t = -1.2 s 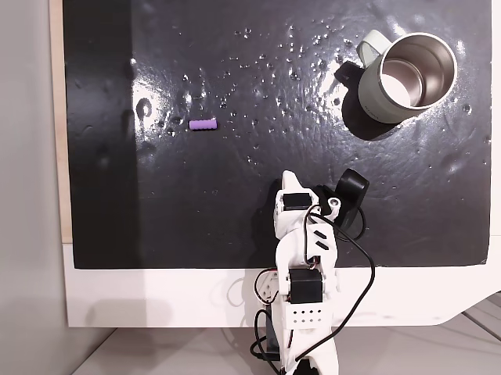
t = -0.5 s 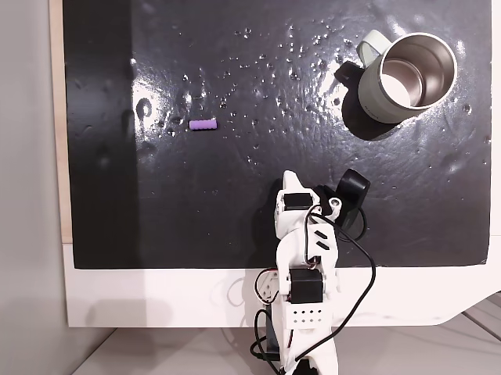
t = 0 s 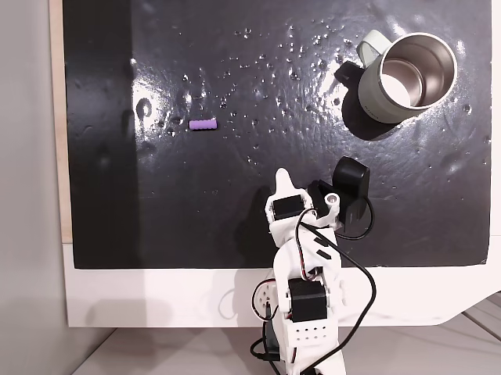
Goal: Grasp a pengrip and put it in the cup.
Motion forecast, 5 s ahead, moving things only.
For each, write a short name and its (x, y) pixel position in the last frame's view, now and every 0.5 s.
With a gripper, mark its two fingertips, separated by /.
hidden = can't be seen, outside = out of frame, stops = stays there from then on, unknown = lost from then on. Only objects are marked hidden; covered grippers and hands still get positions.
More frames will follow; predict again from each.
gripper: (290, 168)/(290, 168) (277, 158)/(277, 158) (238, 138)/(238, 138) (220, 128)/(221, 107) (215, 126)/(217, 106) (217, 125)/(219, 107) (203, 132)/(203, 114) (212, 131)/(213, 122) (213, 129)/(213, 128) (211, 121)/(211, 120) (207, 103)/(207, 101)

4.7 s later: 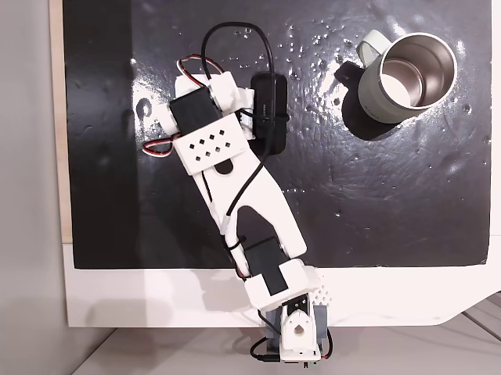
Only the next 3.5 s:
purple pen grip: hidden hidden (261, 89) (338, 80) (416, 71) (427, 67) (399, 89) hidden
gripper: (208, 112)/(207, 110) (213, 100)/(212, 98) (279, 84)/(279, 83) (372, 78)/(373, 77) (449, 70)/(449, 69) (454, 57)/(455, 55) (453, 55)/(475, 8) (456, 55)/(478, 8)

